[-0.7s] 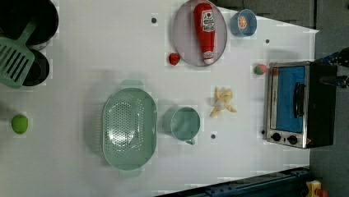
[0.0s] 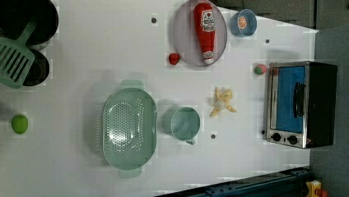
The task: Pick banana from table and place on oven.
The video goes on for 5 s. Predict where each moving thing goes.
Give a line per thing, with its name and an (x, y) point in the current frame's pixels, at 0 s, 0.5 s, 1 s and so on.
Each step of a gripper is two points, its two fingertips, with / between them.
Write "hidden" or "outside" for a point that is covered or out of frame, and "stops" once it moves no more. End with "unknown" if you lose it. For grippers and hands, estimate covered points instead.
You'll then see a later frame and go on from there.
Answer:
peeled toy banana: (222, 102) (222, 102) (222, 102) (222, 102) (223, 102) (224, 100) (226, 95) (270, 92) (317, 89) (341, 94) (333, 104)
black robot gripper: outside (286, 97)/(300, 121) (257, 95)/(270, 115) (229, 98)/(242, 116) (214, 104)/(226, 119) (213, 103)/(221, 112) (219, 100)/(224, 104) (265, 97)/(271, 103) (314, 94)/(321, 102) (339, 97)/(344, 104) (331, 107)/(336, 112)

